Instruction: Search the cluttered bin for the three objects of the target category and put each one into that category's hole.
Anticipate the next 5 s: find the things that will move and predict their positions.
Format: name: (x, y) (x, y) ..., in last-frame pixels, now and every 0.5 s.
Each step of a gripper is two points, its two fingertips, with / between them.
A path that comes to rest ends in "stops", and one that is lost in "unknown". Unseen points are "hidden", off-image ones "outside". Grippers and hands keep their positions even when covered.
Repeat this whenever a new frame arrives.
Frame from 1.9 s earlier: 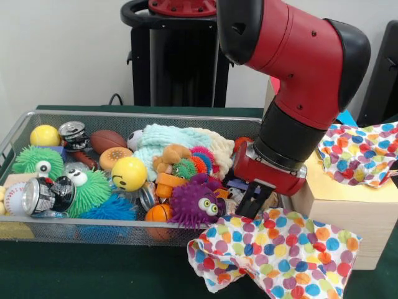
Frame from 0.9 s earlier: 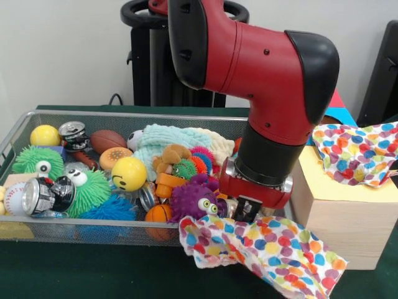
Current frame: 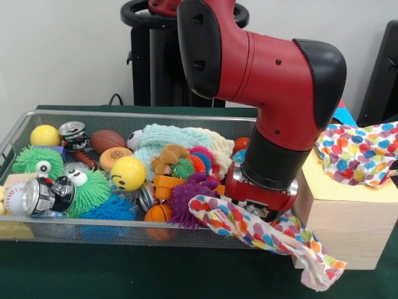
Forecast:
polka-dot cloth: (267, 237) (268, 237) (271, 241) (272, 245) (271, 261) (271, 271) stops
gripper: (250, 233)/(226, 228) (245, 233)/(234, 230) (242, 232)/(242, 232) (247, 231)/(247, 231) (271, 203)/(271, 203) (340, 136)/(340, 136) (360, 119)/(360, 119) (328, 171)/(328, 171) (320, 197)/(320, 197) (332, 186)/(332, 186) (389, 133)/(389, 133)

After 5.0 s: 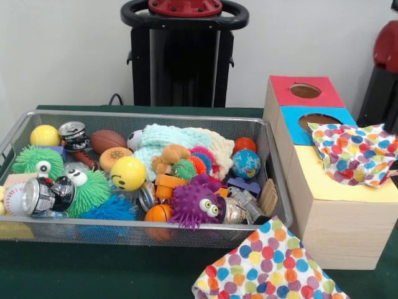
gripper: (394, 124)/(394, 124) (381, 105)/(381, 105) (353, 132)/(353, 132) (333, 158)/(333, 158) (310, 174)/(310, 174) (296, 180)/(296, 180) (338, 168)/(338, 168) (339, 160)/(339, 160) (293, 170)/(293, 170) (340, 155)/(340, 155) (357, 156)/(357, 156)

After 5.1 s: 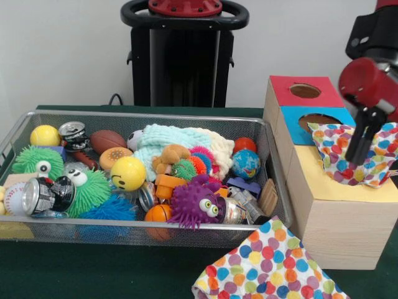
gripper: (342, 162)/(342, 162) (299, 171)/(299, 171) (304, 167)/(304, 167) (322, 156)/(322, 156) (286, 156)/(286, 156) (289, 135)/(289, 135) (354, 124)/(354, 124) outside (395, 196)/(395, 196) (360, 169)/(360, 169) (378, 131)/(378, 131)

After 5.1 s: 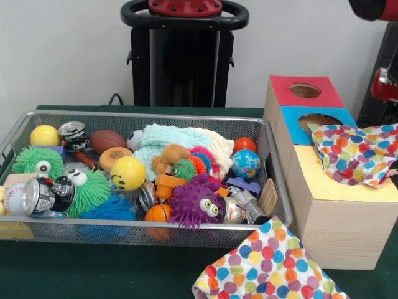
polka-dot cloth: (357, 154) (357, 154) (354, 153) (352, 151) (355, 148) (359, 158) (359, 158) (362, 159) stops
gripper: (379, 127)/(379, 127) (389, 130)/(389, 130) (385, 155)/(385, 155) (371, 159)/(371, 159) (358, 145)/(358, 145) (335, 133)/(335, 133) (321, 139)/(321, 139) (331, 150)/(331, 150) (334, 155)/(334, 155) (309, 156)/(309, 156) (303, 161)/(303, 161)

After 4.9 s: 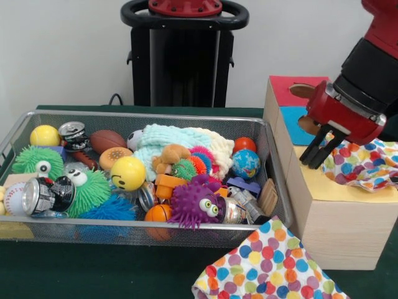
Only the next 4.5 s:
gripper: (303, 161)/(303, 161) (313, 162)/(313, 162) (311, 156)/(311, 156) (310, 148)/(310, 148) (341, 144)/(341, 144) (375, 124)/(375, 124) (387, 115)/(387, 115) (382, 90)/(382, 90) (352, 101)/(352, 101) (360, 139)/(360, 139)

